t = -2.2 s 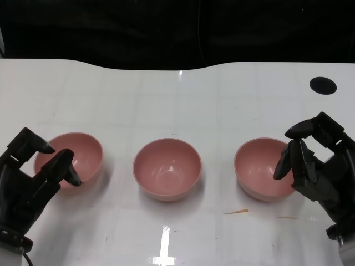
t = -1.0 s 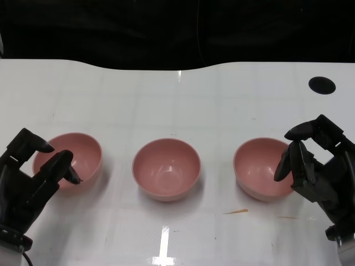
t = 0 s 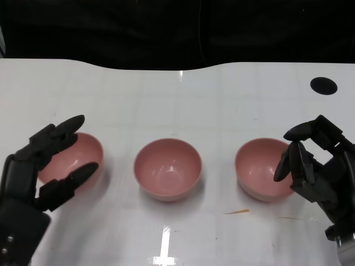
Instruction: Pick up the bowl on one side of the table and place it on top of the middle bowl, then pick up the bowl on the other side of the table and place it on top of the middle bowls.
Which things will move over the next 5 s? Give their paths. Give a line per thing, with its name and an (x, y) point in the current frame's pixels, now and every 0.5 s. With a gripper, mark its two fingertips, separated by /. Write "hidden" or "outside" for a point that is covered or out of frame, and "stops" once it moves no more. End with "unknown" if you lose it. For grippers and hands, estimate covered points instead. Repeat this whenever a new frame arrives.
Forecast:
left gripper: (97, 165)/(84, 117) (97, 190)/(91, 141) (97, 215)/(98, 165) (95, 216)/(97, 166) (92, 212)/(94, 162) (84, 202)/(87, 154) (82, 196)/(85, 152) (83, 195)/(88, 155) (80, 193)/(86, 159) (78, 192)/(86, 165) (81, 188)/(88, 165)

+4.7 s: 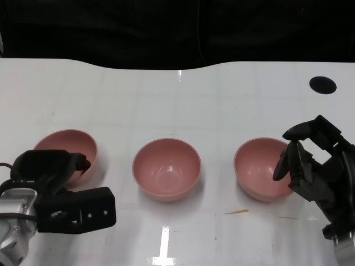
pink bowl: (64, 159) (68, 157) (72, 155) (76, 151) (82, 141) (100, 127) (132, 127) (158, 146) (169, 160) (171, 163) (165, 152)
left gripper: (79, 192)/(87, 167) (82, 185)/(89, 164) (84, 182)/(91, 163) (84, 180)/(91, 158) (84, 173)/(93, 146) (97, 165)/(106, 134) (121, 166)/(137, 136) (143, 181)/(162, 153) (152, 192)/(172, 167) (156, 194)/(176, 170) (152, 185)/(172, 161)

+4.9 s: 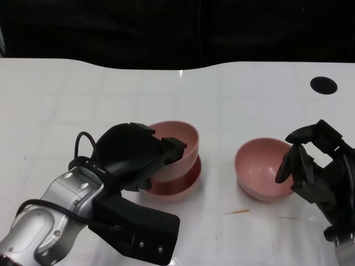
pink bowl: (165, 152) (166, 153) (167, 156) (167, 160) (167, 163) stops
pink bowl: (268, 170) (268, 170) (268, 170) (268, 170) (268, 170) (268, 170) (268, 170) (268, 170) (270, 171) (273, 172) (276, 171)
left gripper: (151, 185)/(171, 161) (156, 187)/(172, 164) (161, 190)/(175, 165) (168, 195)/(183, 163) (172, 198)/(186, 157) (173, 199)/(184, 145) (150, 180)/(157, 127) (117, 160)/(128, 131) (102, 154)/(106, 139) (92, 152)/(85, 147) (85, 150)/(69, 153)
right gripper: (296, 145)/(286, 140) (297, 145)/(287, 139) (297, 145)/(287, 139) (297, 145)/(287, 139) (297, 145)/(287, 139) (298, 147)/(288, 140) (295, 150)/(285, 144) (275, 168)/(262, 159) (269, 185)/(256, 161) (268, 201)/(256, 159) (266, 211)/(255, 156)

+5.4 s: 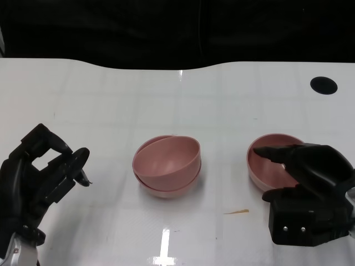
pink bowl: (281, 165) (278, 151) (274, 150) (270, 149) (269, 131) (255, 108) (203, 104) (169, 116) (158, 134) (154, 141) (165, 137)
right gripper: (262, 197)/(254, 150) (263, 183)/(254, 161) (260, 181)/(252, 161) (256, 178)/(251, 160) (253, 161)/(251, 143) (243, 141)/(240, 124) (201, 141)/(195, 122) (172, 157)/(164, 138) (163, 173)/(154, 156) (161, 180)/(151, 163) (168, 173)/(160, 156)

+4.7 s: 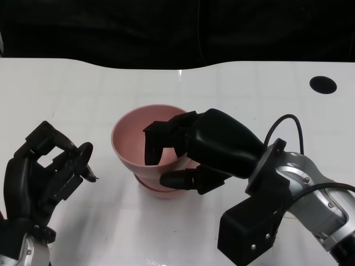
pink bowl: (154, 141) (172, 134) (172, 134) (170, 144) (171, 149) (171, 156) (169, 158) stops
left gripper: (90, 144)/(77, 150) (90, 145)/(78, 151) (90, 145)/(78, 151) (90, 146)/(78, 152) (91, 146)/(79, 153) (93, 148)/(82, 154) stops
right gripper: (160, 180)/(151, 163) (174, 168)/(166, 152) (174, 168)/(166, 152) (172, 178)/(165, 163) (175, 185)/(166, 170) (181, 187)/(161, 167) (184, 186)/(156, 157) (186, 190)/(153, 146) (193, 197)/(159, 146) (196, 198)/(164, 147) (211, 185)/(185, 138)

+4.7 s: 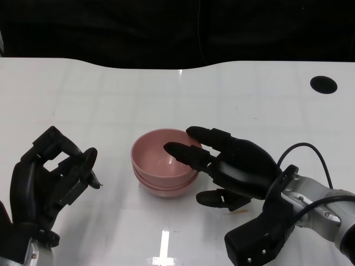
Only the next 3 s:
left gripper: (94, 149)/(83, 156) (93, 148)/(81, 155) (91, 148)/(79, 155) (89, 146)/(77, 153) (88, 144)/(75, 151) stops
right gripper: (196, 198)/(164, 146) (220, 177)/(199, 132) (245, 156)/(234, 118) (274, 146)/(265, 118) (294, 155)/(282, 143) (291, 166)/(284, 162) (289, 168)/(285, 166)

